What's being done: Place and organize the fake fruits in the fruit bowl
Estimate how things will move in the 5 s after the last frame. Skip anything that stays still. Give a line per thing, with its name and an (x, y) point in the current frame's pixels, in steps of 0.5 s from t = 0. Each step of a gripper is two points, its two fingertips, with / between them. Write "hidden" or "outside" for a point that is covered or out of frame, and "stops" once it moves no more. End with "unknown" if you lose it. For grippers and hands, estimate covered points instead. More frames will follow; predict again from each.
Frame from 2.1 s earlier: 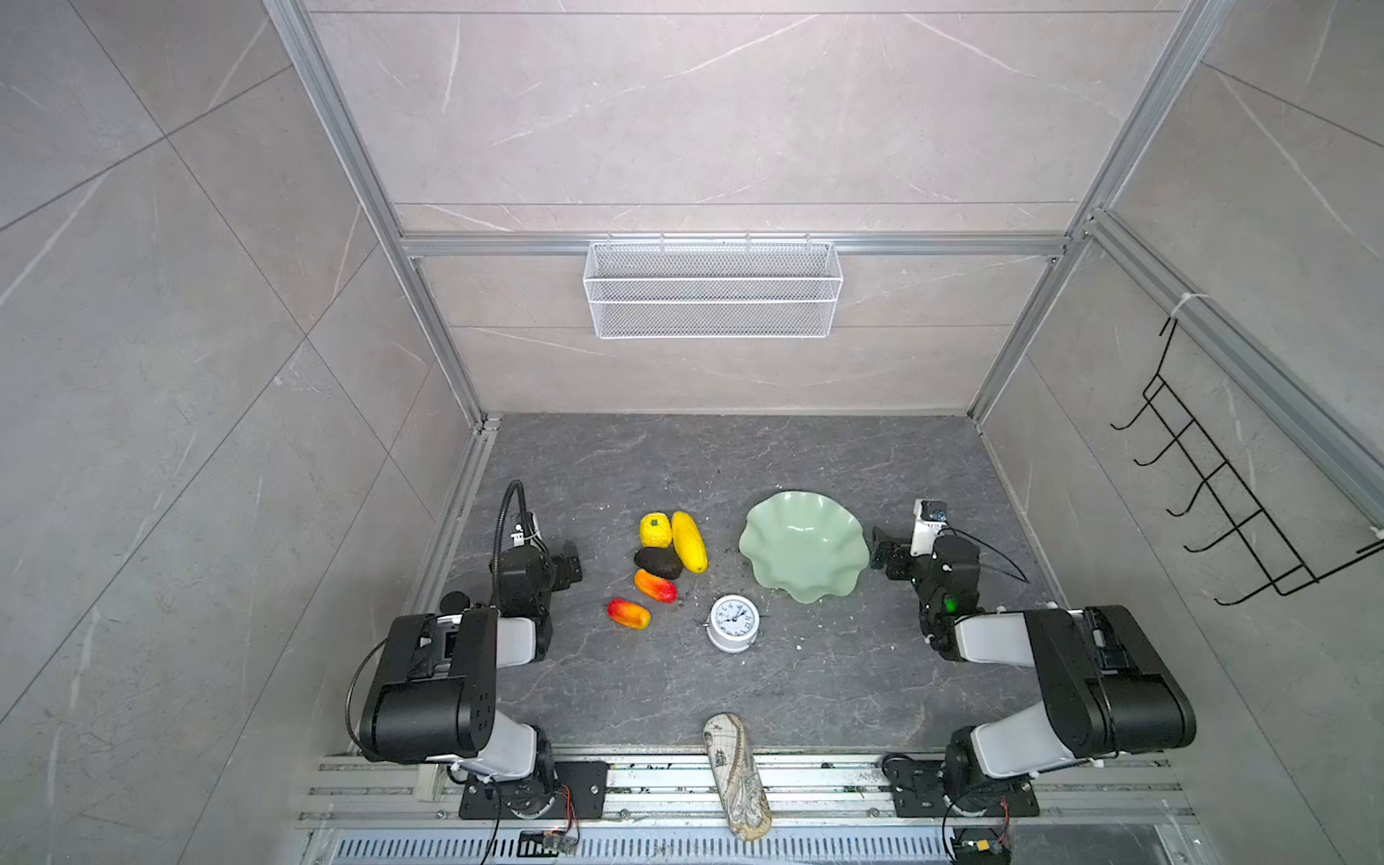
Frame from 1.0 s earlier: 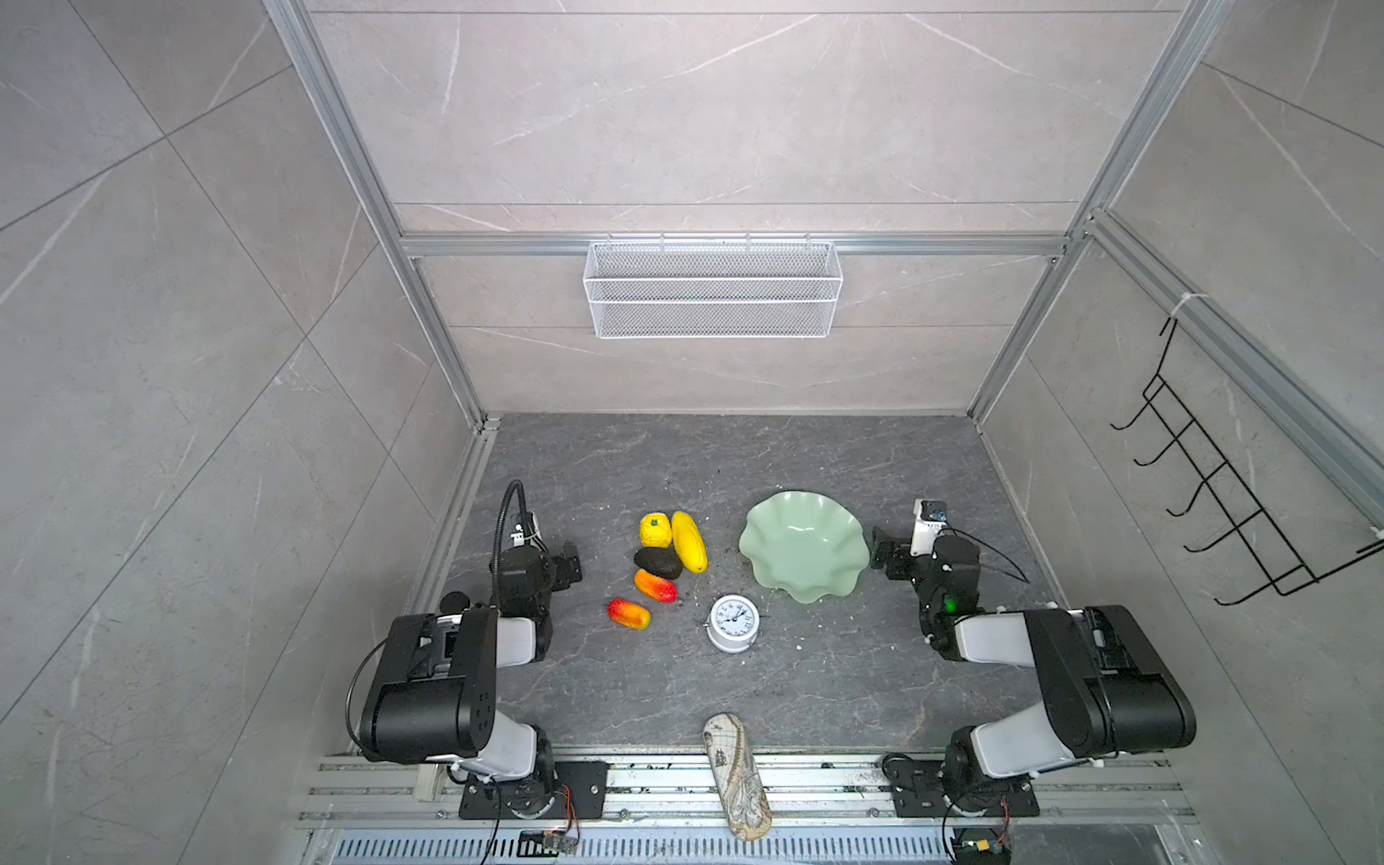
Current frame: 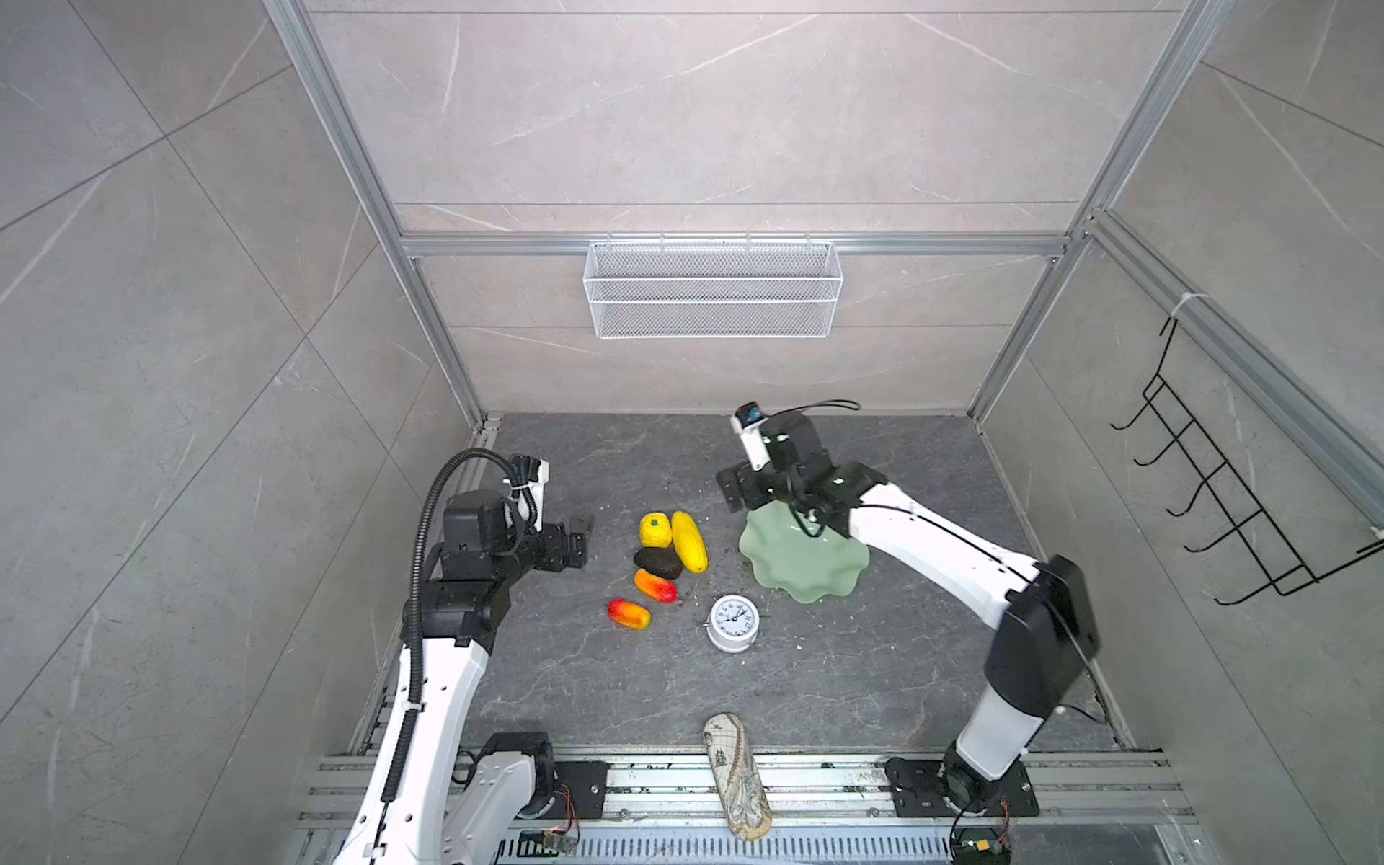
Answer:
long yellow fruit: (688, 541) (688, 541) (688, 540) (689, 535) (702, 505) (784, 506) (816, 549) stops
left gripper: (584, 556)/(588, 525) (587, 576)/(597, 542) (588, 587)/(601, 551) stops
right gripper: (731, 508)/(720, 478) (694, 535)/(708, 515) (678, 548)/(704, 534) (681, 541)/(703, 530) (696, 514)/(717, 501) (776, 514)/(799, 504) (805, 553)/(829, 547) (790, 543)/(817, 536) (734, 522)/(763, 510) (648, 526)/(677, 513) (637, 535)/(668, 525)

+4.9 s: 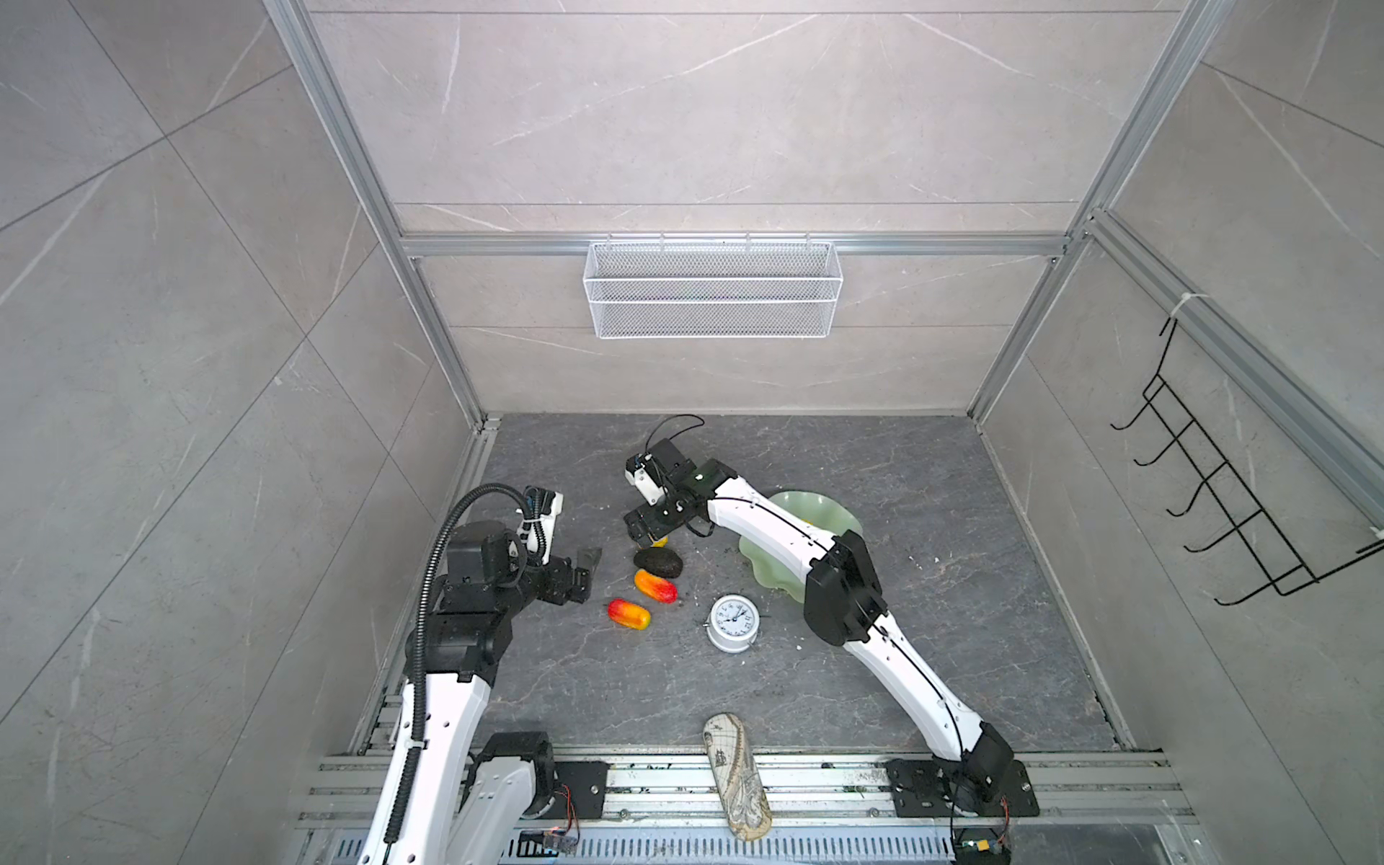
yellow apple: (651, 530) (653, 525) hidden hidden hidden hidden (789, 541) (789, 541) (789, 541) hidden hidden
right gripper: (636, 536)/(668, 525) (640, 532)/(668, 521) (709, 515)/(737, 504) (766, 541)/(794, 530) (769, 543)/(797, 535) (773, 546)/(801, 538) (770, 547)/(807, 541) (750, 528)/(785, 521) (670, 569)/(651, 543) stops

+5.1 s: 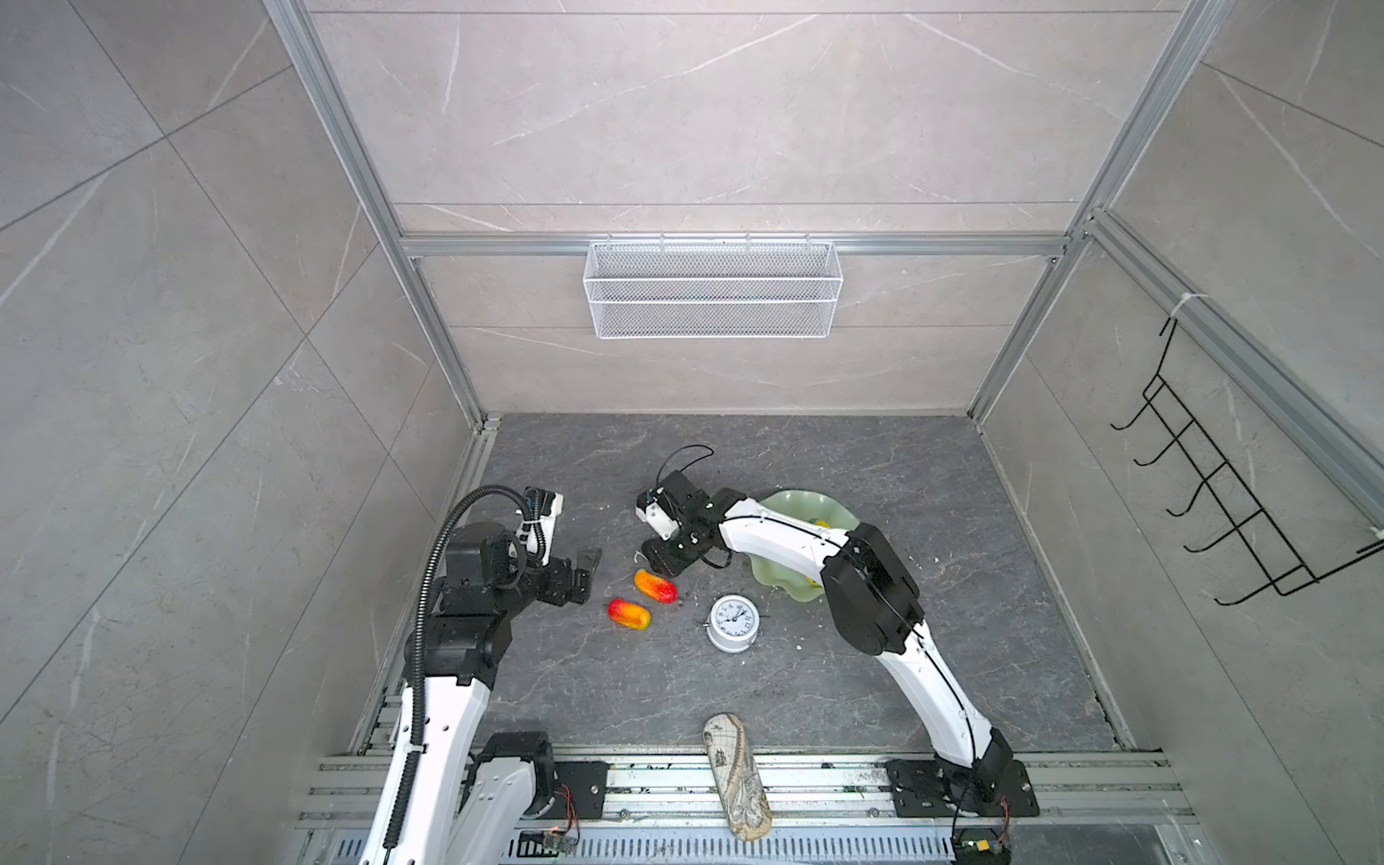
dark avocado: (664, 558) (711, 553) (781, 558) (782, 560) (785, 560) (785, 562) (783, 562) (783, 562) (783, 562) (783, 562) hidden
right gripper: (668, 571)/(655, 545) (714, 568)/(702, 541) (781, 573)/(772, 545) (781, 573)/(775, 547) (783, 573)/(779, 548) (782, 576)/(781, 549) (782, 575)/(779, 543) (775, 566)/(761, 536) (703, 581)/(682, 553) (659, 593)/(645, 565) (653, 596)/(646, 568)

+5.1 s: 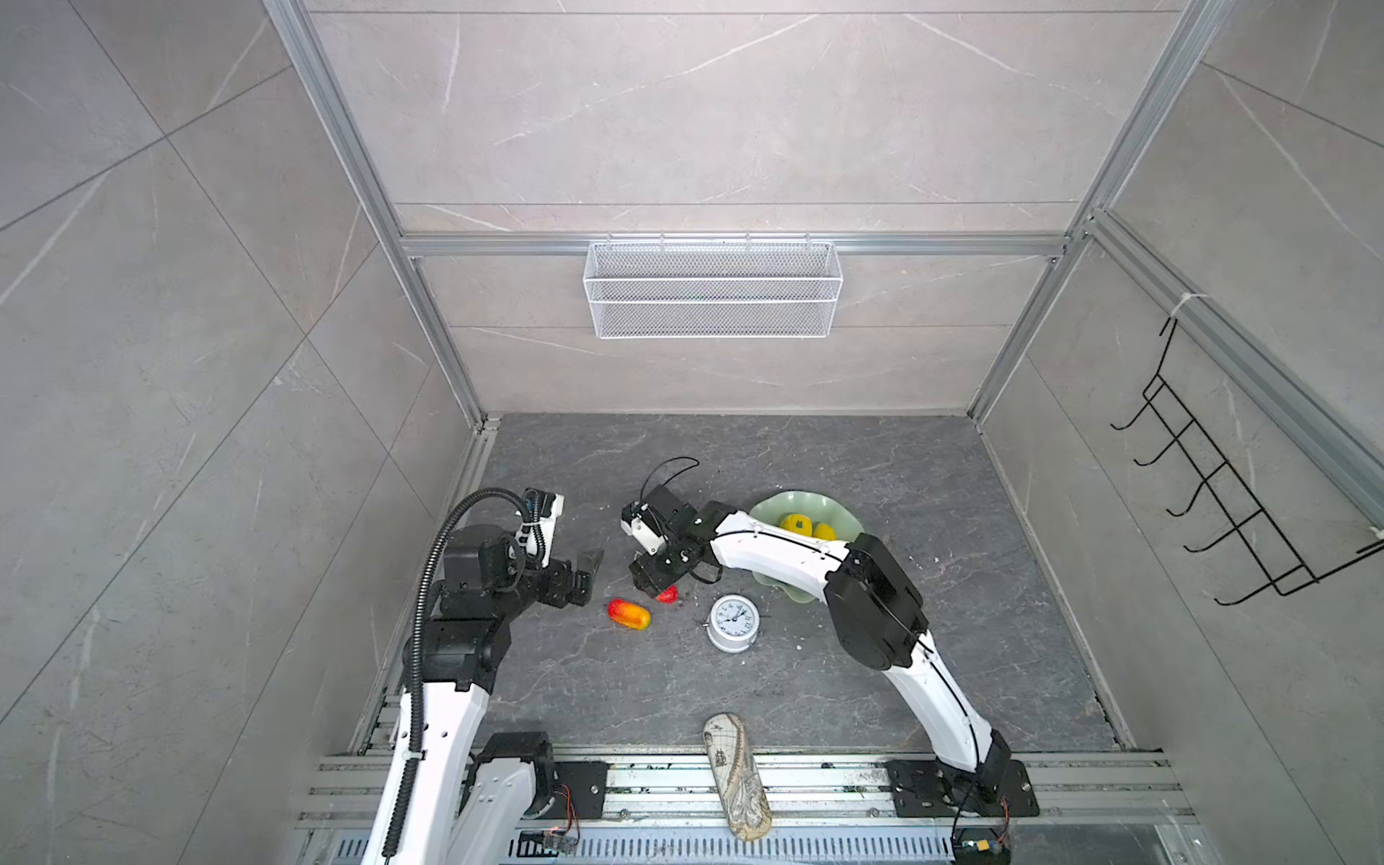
red-orange mango: (655, 586) (659, 585) (670, 573) (737, 531) (826, 514) (835, 522) (843, 536) stops
right gripper: (651, 597)/(647, 569) (655, 594)/(656, 572) (664, 581)/(670, 561) (727, 537)/(745, 523) (813, 518)/(837, 510) (822, 526)/(846, 518) (830, 538)/(854, 532) (827, 539)/(857, 534) (821, 537)/(857, 531) (755, 558)/(750, 535) (680, 600)/(664, 573)

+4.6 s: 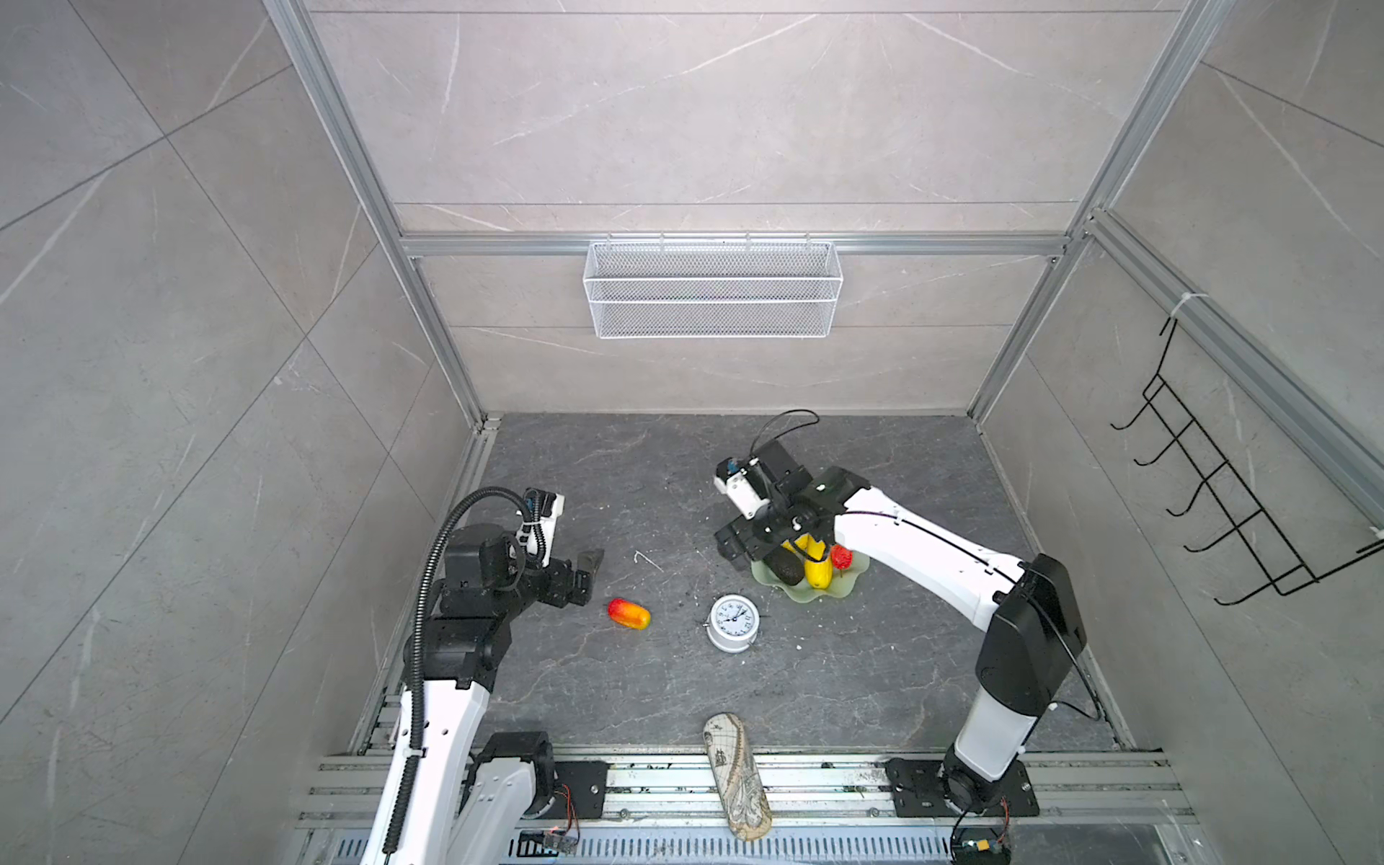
red-orange mango: (627, 614) hidden (629, 614) (649, 605) (706, 562) (757, 524) stops
right gripper: (737, 567)/(720, 538) (665, 609)/(650, 582) (622, 626)/(622, 602) (642, 614)/(648, 592) (698, 570)/(711, 550) (746, 532)/(767, 519) (754, 527)/(780, 522) (752, 530)/(778, 525) (750, 530)/(781, 525) (754, 515)/(787, 510) (813, 519)/(818, 493)

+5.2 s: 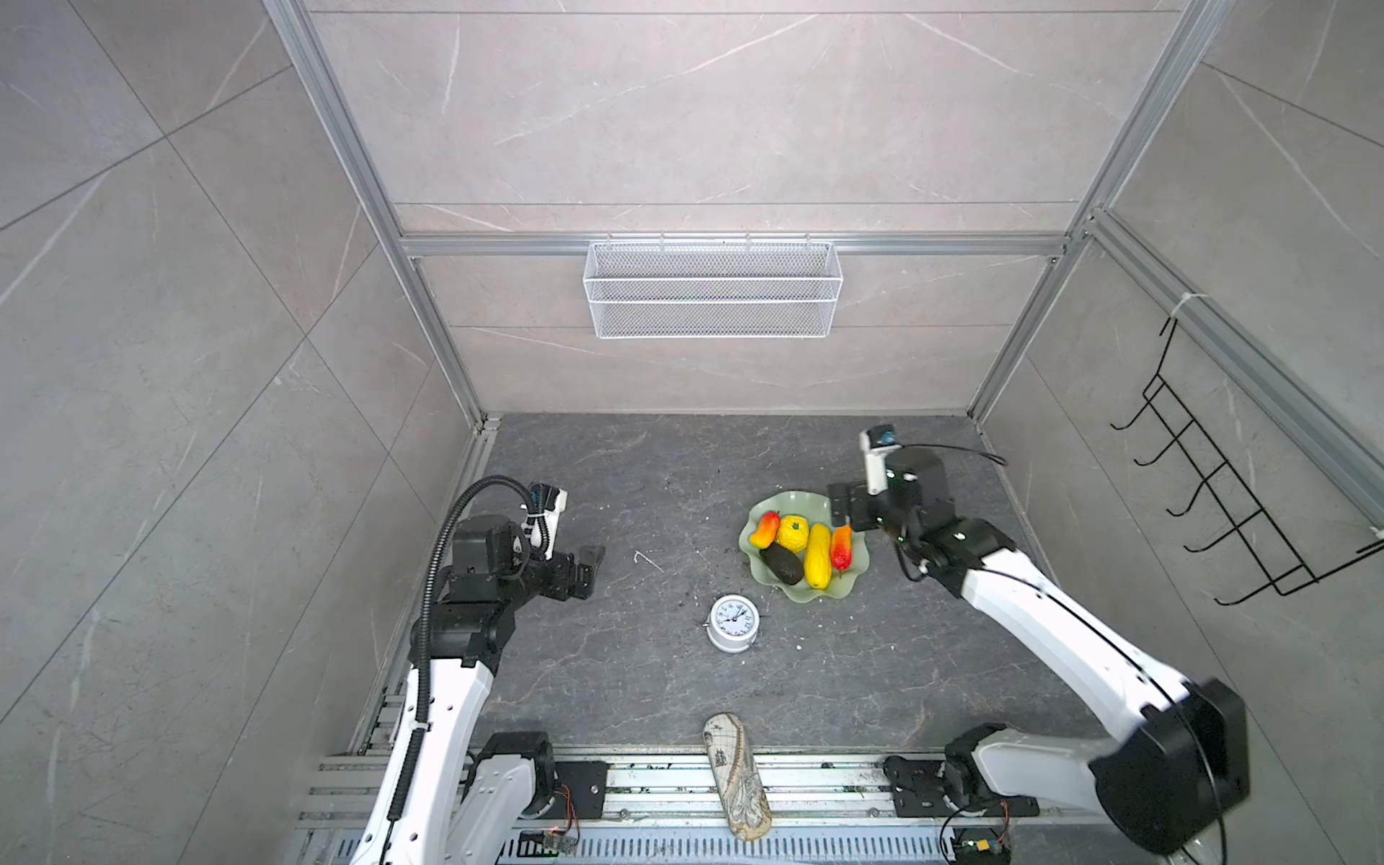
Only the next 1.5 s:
left gripper: (590, 586)/(601, 549) (577, 558)/(573, 528) (595, 575)/(590, 547) (578, 571)/(572, 545)
right gripper: (835, 521)/(830, 487) (880, 562)/(887, 530) stops

